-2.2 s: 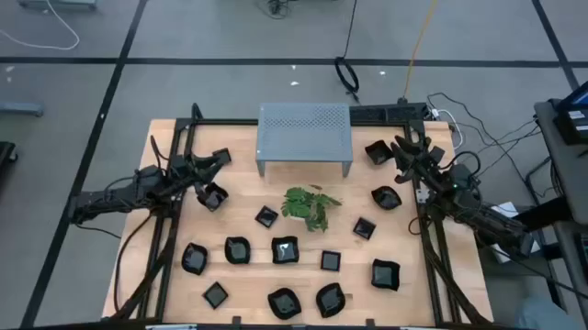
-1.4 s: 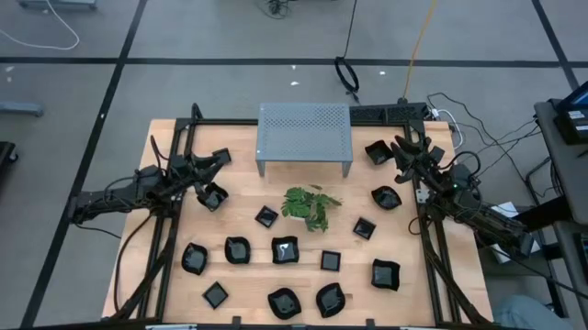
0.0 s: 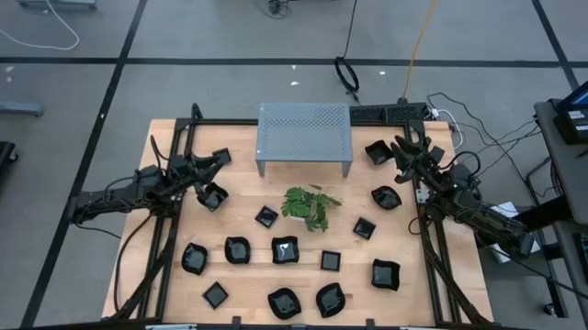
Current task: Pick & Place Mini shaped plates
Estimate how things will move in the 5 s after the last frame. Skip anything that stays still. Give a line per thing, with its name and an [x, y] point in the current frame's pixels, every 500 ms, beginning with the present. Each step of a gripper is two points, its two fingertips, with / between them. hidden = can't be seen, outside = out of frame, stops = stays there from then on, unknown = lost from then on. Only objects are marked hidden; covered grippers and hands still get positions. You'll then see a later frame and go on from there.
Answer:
robot's right gripper: [389, 145]/[392, 140] [389, 145]/[392, 140] [388, 145]/[392, 140] [388, 145]/[392, 140] [388, 145]/[392, 140] [388, 147]/[391, 141] [380, 170]/[379, 163] [379, 171]/[378, 163] [373, 175]/[373, 168] [371, 175]/[372, 169] [373, 164]/[376, 157]

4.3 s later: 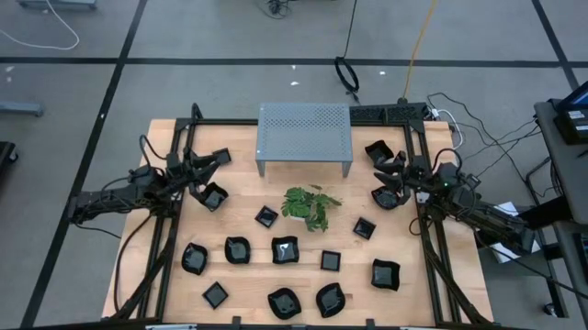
small black square plate: [221, 157] [221, 157] [221, 157] [221, 157] hidden hidden hidden hidden [231, 131] [256, 134] [274, 130]
robot's left gripper: [219, 157]/[220, 163] [224, 157]/[227, 164] [224, 158]/[229, 164] [218, 160]/[222, 166] [222, 157]/[227, 162] [222, 156]/[227, 160] [223, 158]/[229, 162] [228, 157]/[228, 158] [233, 139]/[234, 139] [259, 142]/[260, 143] [280, 139]/[280, 139]
robot's right gripper: [372, 175]/[372, 169] [372, 167]/[374, 161] [373, 164]/[376, 157] [376, 157]/[379, 151] stops

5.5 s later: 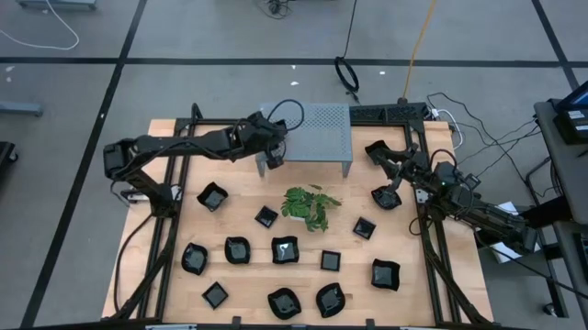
black wavy-edged plate: [379, 152] [379, 152] [379, 152] [379, 152] [379, 152] [379, 152] [381, 150] hidden [352, 119] [337, 124] [335, 124]
robot's left gripper: [281, 136]/[281, 136] [280, 133]/[284, 139] [285, 139]/[290, 147] [291, 151]/[295, 160] stops
robot's right gripper: [375, 159]/[379, 153] [375, 159]/[379, 153] [380, 154]/[385, 149] [374, 154]/[380, 150] [369, 155]/[379, 149] [369, 156]/[378, 151] [373, 153]/[374, 153] [380, 126]/[380, 126] [345, 124]/[345, 124] [332, 134]/[332, 134] [337, 141]/[342, 131]

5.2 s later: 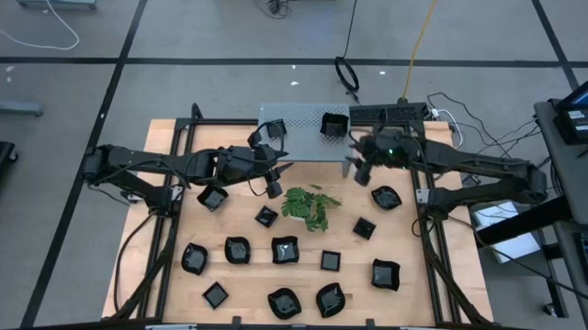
black leaf-shaped plate: [386, 197] [386, 197] [386, 197] [385, 197] [385, 196] hidden [342, 159] [312, 141] [306, 131] stops
robot's left gripper: [290, 154]/[293, 163] [288, 155]/[292, 164] [287, 156]/[291, 165] [287, 156]/[290, 165] [286, 157]/[290, 166] [286, 157]/[290, 166] [286, 157]/[290, 166] [281, 157]/[284, 166] [276, 153]/[280, 162] stops
robot's right gripper: [346, 157]/[350, 148] [364, 198]/[369, 189] [370, 205]/[377, 198] [372, 205]/[375, 200] [376, 201]/[376, 201] [371, 192]/[371, 192] [337, 163]/[337, 163] [308, 152]/[308, 152] [306, 141]/[306, 141] [305, 138]/[305, 136] [301, 145]/[302, 137]

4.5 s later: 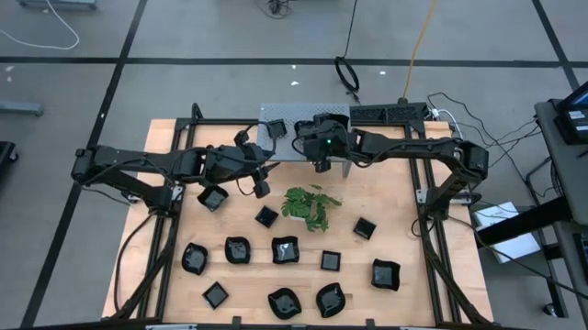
black wavy-edged plate: [212, 196] [212, 196] [212, 196] [212, 196] [212, 196] [212, 196] [212, 196] [221, 197] [231, 199] [239, 202] [243, 202]
robot's left gripper: [276, 153]/[280, 162] [276, 153]/[279, 162] [260, 185]/[262, 193] [237, 194]/[241, 201] [226, 194]/[231, 200] [216, 197]/[221, 202] [215, 201]/[217, 203] [225, 203]/[225, 203] [248, 208]/[249, 208] [249, 208]/[251, 211] [256, 202]/[260, 209]
robot's right gripper: [305, 138]/[305, 136] [302, 145]/[302, 137] [319, 157]/[321, 147] [330, 161]/[332, 151] [331, 163]/[332, 154] [330, 167]/[331, 157] [330, 166]/[331, 157] [330, 166]/[331, 157] [330, 166]/[331, 157] [331, 167]/[332, 157] [338, 183]/[339, 172]

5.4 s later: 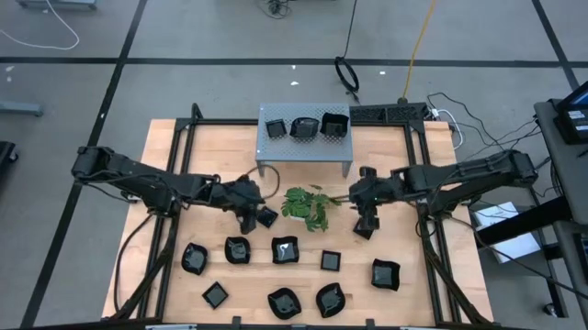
robot's left gripper: [267, 204]/[268, 213] [268, 220]/[265, 230] [268, 220]/[265, 229] [274, 228]/[274, 228] [277, 215]/[277, 216] [288, 158]/[288, 158] [280, 128]/[280, 129] [283, 130]/[284, 130] [283, 128]/[283, 128] [282, 127]/[283, 129] [283, 122]/[286, 128]
robot's right gripper: [350, 207]/[350, 197] [349, 211]/[349, 201] [345, 210]/[345, 201] [345, 210]/[345, 201] [345, 210]/[345, 201] [345, 210]/[345, 200] [345, 206]/[344, 196] [344, 194]/[345, 184] stops

